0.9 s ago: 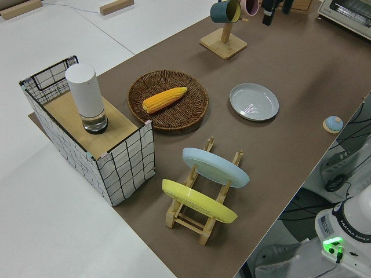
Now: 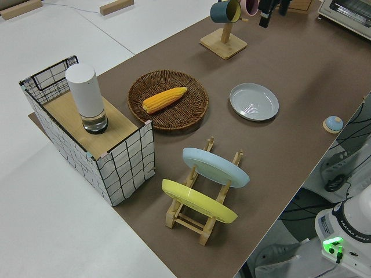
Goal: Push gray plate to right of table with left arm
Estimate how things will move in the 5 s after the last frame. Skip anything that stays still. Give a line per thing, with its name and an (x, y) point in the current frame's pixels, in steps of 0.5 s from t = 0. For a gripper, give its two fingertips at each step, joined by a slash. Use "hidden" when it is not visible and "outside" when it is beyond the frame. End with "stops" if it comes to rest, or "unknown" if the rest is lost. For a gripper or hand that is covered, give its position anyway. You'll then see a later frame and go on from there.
gray plate: (254, 102) (254, 102) (254, 102) (254, 102) (254, 102) (254, 102) (254, 102) (255, 102) (261, 98) (274, 89) (286, 80)
black robot gripper: (263, 26)/(282, 14) (262, 38)/(280, 24) (256, 57)/(273, 43) (243, 87)/(259, 72) (241, 101)/(255, 86) (241, 111)/(254, 95) (241, 120)/(253, 105) (244, 117)/(249, 110) (251, 112)/(253, 109) (266, 102)/(268, 100) (281, 93)/(282, 91)

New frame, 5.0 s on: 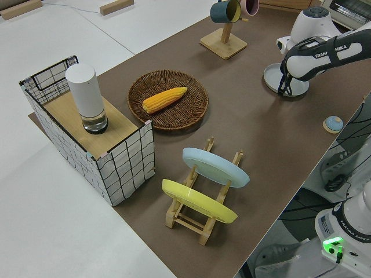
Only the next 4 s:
gray plate: (286, 80) (293, 74) (301, 70) (305, 67) (306, 65) stops
black robot gripper: (281, 93)/(282, 91) (289, 88)/(290, 86) (297, 85)/(299, 83) (302, 82)/(303, 79) (299, 80)/(303, 75) (289, 79)/(297, 69) (279, 78)/(292, 64) (267, 64)/(282, 48) (254, 45)/(271, 30)

